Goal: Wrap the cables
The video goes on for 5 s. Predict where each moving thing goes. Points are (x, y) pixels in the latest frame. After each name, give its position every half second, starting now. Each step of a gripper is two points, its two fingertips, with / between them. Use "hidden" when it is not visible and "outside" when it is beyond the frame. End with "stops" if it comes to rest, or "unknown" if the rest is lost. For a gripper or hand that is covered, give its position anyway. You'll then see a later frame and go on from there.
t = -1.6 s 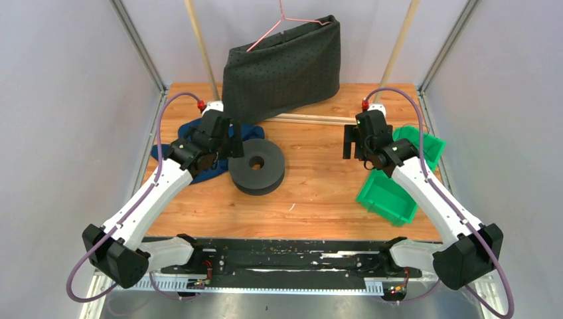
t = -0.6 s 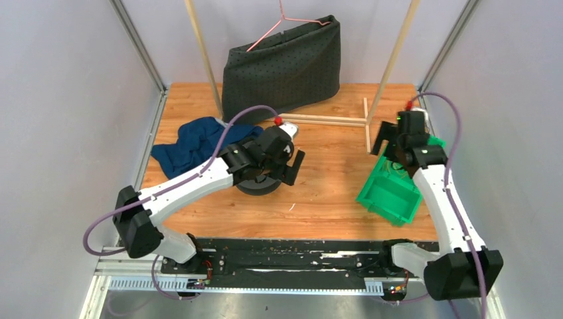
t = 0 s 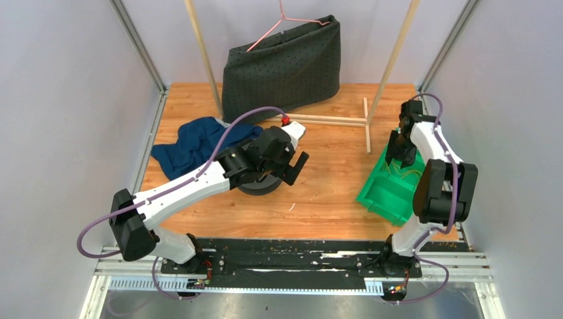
thin yellow cable: (402, 172) (394, 140) (386, 109) (369, 99) (330, 126) (316, 141) (315, 137) (313, 137) (311, 141) (309, 145) (306, 145)
robot's left gripper: (275, 156)/(297, 171) (272, 153)/(295, 168) (263, 131)/(289, 144) (247, 121)/(274, 131) (301, 128)/(319, 141) (308, 127)/(323, 136) (289, 128)/(307, 139) (293, 128)/(308, 135) (298, 126)/(307, 130) (297, 130)/(297, 130) (304, 136)/(304, 136)
robot's right gripper: (390, 165)/(401, 167) (395, 166)/(395, 166) (427, 84)/(427, 84) (373, 79)/(373, 79) (326, 114)/(326, 114) (317, 118)/(317, 118) (315, 118)/(315, 118) (312, 119)/(312, 119) (314, 124)/(314, 124) (319, 121)/(322, 121) (326, 155)/(343, 154)

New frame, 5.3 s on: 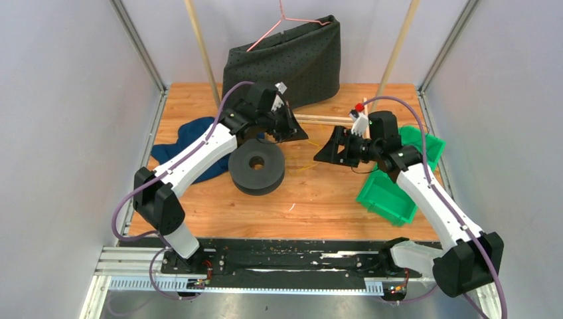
dark grey spool: (257, 167) (257, 167) (257, 167) (257, 167) (257, 167) (257, 167) (252, 156) (244, 138) (257, 141) (268, 141) (277, 130)
thin yellow cable: (308, 153) (308, 152) (308, 152) (317, 152) (325, 155) stops
robot's left gripper: (307, 136)/(307, 136) (306, 132)/(306, 132) (306, 131)/(306, 131) (290, 134)/(309, 127) (219, 164)/(241, 153) (230, 184)/(243, 172) (241, 162)/(243, 160) (245, 132)/(245, 132) (268, 135)/(268, 135) (275, 130)/(282, 136) (278, 118)/(287, 126)
robot's right gripper: (315, 157)/(330, 160) (309, 159)/(314, 161) (311, 157)/(311, 157) (323, 148)/(323, 148) (349, 142)/(349, 142) stops

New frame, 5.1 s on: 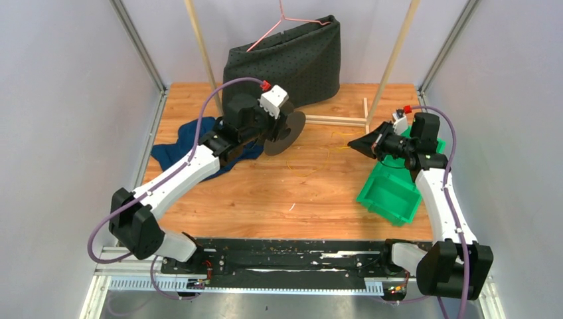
thin yellow cable: (324, 156) (325, 149) (321, 146) (316, 143) (313, 142) (311, 143) (305, 147) (302, 150) (304, 152) (309, 154) (316, 156)
robot's left gripper: (277, 117)/(287, 125) (269, 110)/(284, 118) (286, 121)/(299, 127) (297, 123)/(309, 132) (301, 121)/(309, 127) (304, 120)/(304, 120) (281, 128)/(281, 128) (280, 140)/(280, 140) (281, 141)/(281, 141) (251, 117)/(266, 125) (248, 116)/(263, 120)
robot's right gripper: (349, 143)/(349, 143) (350, 123)/(350, 123) (335, 114)/(335, 114) (319, 112)/(319, 112) (317, 109)/(317, 109) (316, 109)/(316, 112) (322, 131)/(327, 141) (302, 149)/(310, 142) (291, 143)/(291, 142) (322, 139)/(322, 139) (332, 136)/(332, 136)

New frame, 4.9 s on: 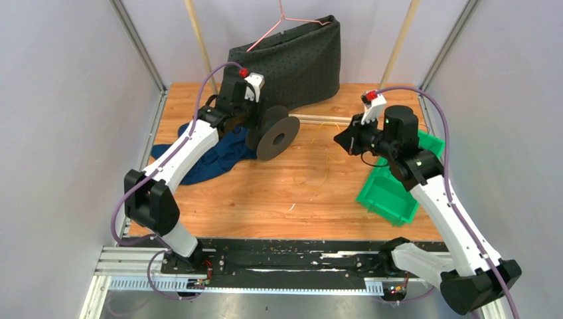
thin yellow cable: (318, 158) (303, 145) (297, 144) stops
robot's left gripper: (248, 116)/(264, 121) (243, 114)/(258, 119) (242, 116)/(256, 121) (249, 116)/(261, 121) (250, 124)/(261, 130) (251, 127)/(262, 133) (252, 123)/(262, 130) (253, 124)/(263, 131) (254, 127)/(264, 133) (252, 124)/(264, 130) (249, 122)/(263, 127)
robot's right gripper: (335, 137)/(335, 137) (294, 116)/(294, 116) (280, 115)/(280, 115) (274, 118)/(274, 118) (270, 117)/(270, 117) (274, 122)/(274, 122) (281, 119)/(281, 119) (284, 108)/(284, 108) (284, 124)/(284, 124) (281, 125)/(281, 125) (279, 122)/(279, 122)

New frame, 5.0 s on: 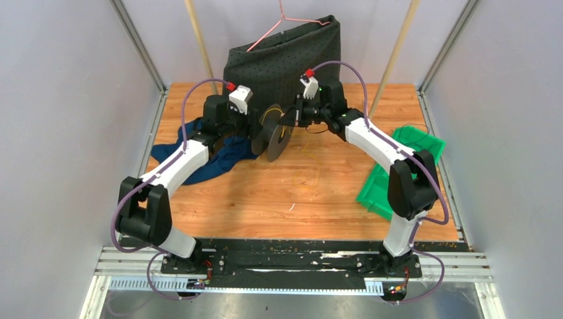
dark grey spool: (273, 133) (273, 133) (272, 132) (271, 130) (269, 129) (259, 123) (254, 124) (253, 128) (252, 133) (259, 142) (266, 112)
thin yellow cable: (296, 145) (296, 146) (296, 146) (296, 146) (294, 144) (287, 137) (281, 137) (281, 140) (278, 129) (268, 121) (264, 106)
robot's left gripper: (249, 122)/(262, 127) (253, 122)/(265, 127) (255, 124)/(264, 127) (259, 125)/(260, 125) (260, 127)/(260, 127) (244, 108)/(244, 108) (239, 114)/(239, 114) (237, 117)/(237, 117) (238, 122)/(238, 122) (244, 129)/(244, 129) (248, 104)/(248, 104)
robot's right gripper: (279, 122)/(279, 122) (277, 124)/(277, 124) (277, 124)/(277, 124) (277, 124)/(277, 124) (294, 117)/(302, 118) (314, 149)/(324, 147) (292, 156)/(301, 153) (278, 156)/(282, 155) (296, 139)/(296, 139) (329, 139)/(329, 139) (315, 167)/(315, 167)

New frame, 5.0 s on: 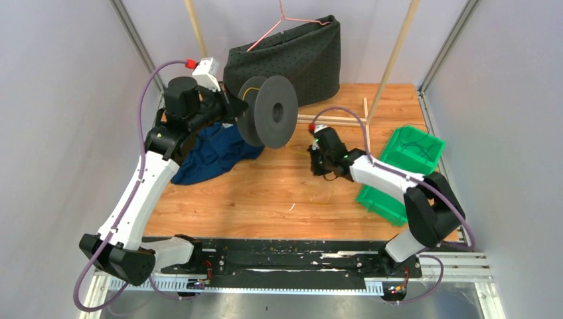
dark grey spool: (267, 112) (246, 103) (247, 115) (257, 133) (264, 170) (267, 159) (267, 131) (270, 101) (272, 87) (271, 83) (274, 80)
thin yellow cable: (264, 106) (255, 126) (259, 132) (261, 135) (275, 149) (272, 144) (267, 116) (266, 86) (268, 75) stops
robot's left gripper: (247, 103)/(247, 103) (224, 98)/(224, 98) (229, 111)/(229, 111) (246, 124)/(246, 124) (257, 157)/(257, 157) (260, 141)/(260, 141) (256, 112)/(256, 112) (249, 77)/(249, 77) (250, 66)/(250, 66) (249, 61)/(249, 61) (252, 59)/(252, 59)
robot's right gripper: (313, 168)/(313, 168) (286, 174)/(286, 174) (268, 145)/(268, 145) (268, 141)/(268, 141) (297, 127)/(297, 127) (307, 162)/(311, 158) (311, 161)/(327, 153) (301, 156)/(316, 150) (297, 153)/(311, 150) (296, 142)/(308, 149) (292, 139)/(302, 150)

